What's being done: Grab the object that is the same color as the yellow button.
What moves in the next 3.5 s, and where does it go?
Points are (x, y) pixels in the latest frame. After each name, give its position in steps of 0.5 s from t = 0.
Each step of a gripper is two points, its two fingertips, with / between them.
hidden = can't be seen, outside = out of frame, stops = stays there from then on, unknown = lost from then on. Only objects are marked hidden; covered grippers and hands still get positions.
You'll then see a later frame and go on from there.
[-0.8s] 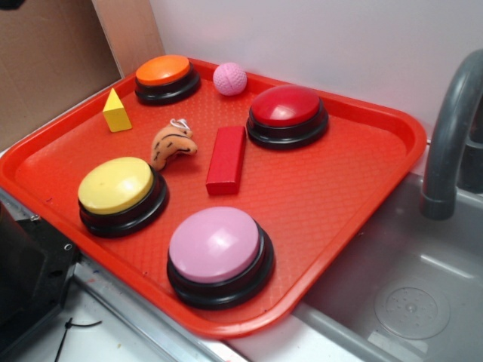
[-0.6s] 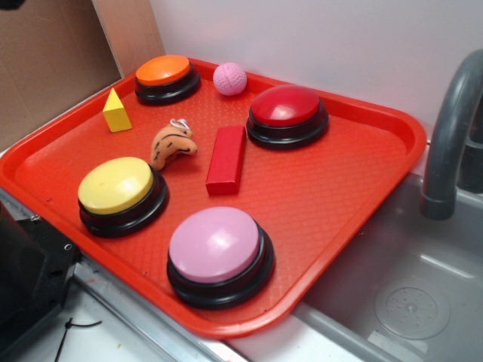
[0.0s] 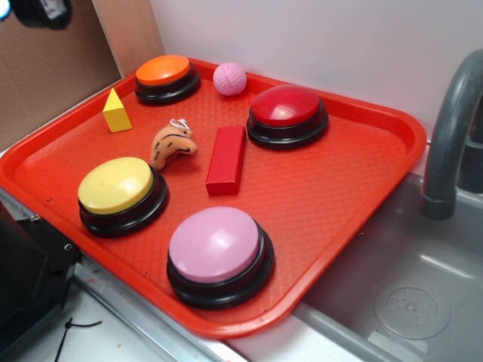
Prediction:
yellow triangular block: (116, 112) (116, 112) (116, 112) (116, 112) (116, 112) (117, 110) (118, 91) (122, 47)
robot's right gripper: (5, 18)/(57, 24) (40, 60)/(99, 50) (73, 91)/(126, 73) (95, 116)/(143, 97) (103, 130)/(149, 113) (117, 126)/(148, 114) (109, 109)/(144, 103) (124, 62)/(158, 61)

